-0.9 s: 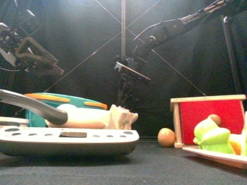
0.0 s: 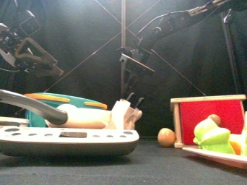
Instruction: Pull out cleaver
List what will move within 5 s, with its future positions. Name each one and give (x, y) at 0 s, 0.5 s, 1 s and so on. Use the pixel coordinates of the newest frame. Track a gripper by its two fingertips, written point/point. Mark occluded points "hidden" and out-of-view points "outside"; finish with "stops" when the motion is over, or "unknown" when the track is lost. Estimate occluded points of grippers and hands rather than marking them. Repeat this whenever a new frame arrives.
white toy cleaver with black handle: (121, 109) (117, 109) (115, 112) (119, 103) (119, 107) (121, 107) (122, 110) (119, 113) (119, 109) (123, 101) (129, 93)
beige knife block: (122, 119) (118, 119) (117, 122) (120, 115) (119, 118) (121, 118) (123, 120) (120, 123) stops
left gripper: (63, 72)/(61, 75) (63, 72)/(61, 75) (63, 73)/(60, 76) (62, 74)/(60, 77) (62, 75)/(60, 78) (62, 76)/(59, 79) (61, 76)/(59, 79) stops
right gripper: (124, 97)/(127, 98) (118, 97)/(122, 98) (116, 102)/(119, 103) (121, 91)/(124, 93) (122, 95)/(124, 96) (123, 95)/(126, 96) (125, 98)/(128, 99) (120, 101)/(123, 102) (121, 96)/(124, 98) (125, 89)/(128, 90) (132, 81)/(135, 82)

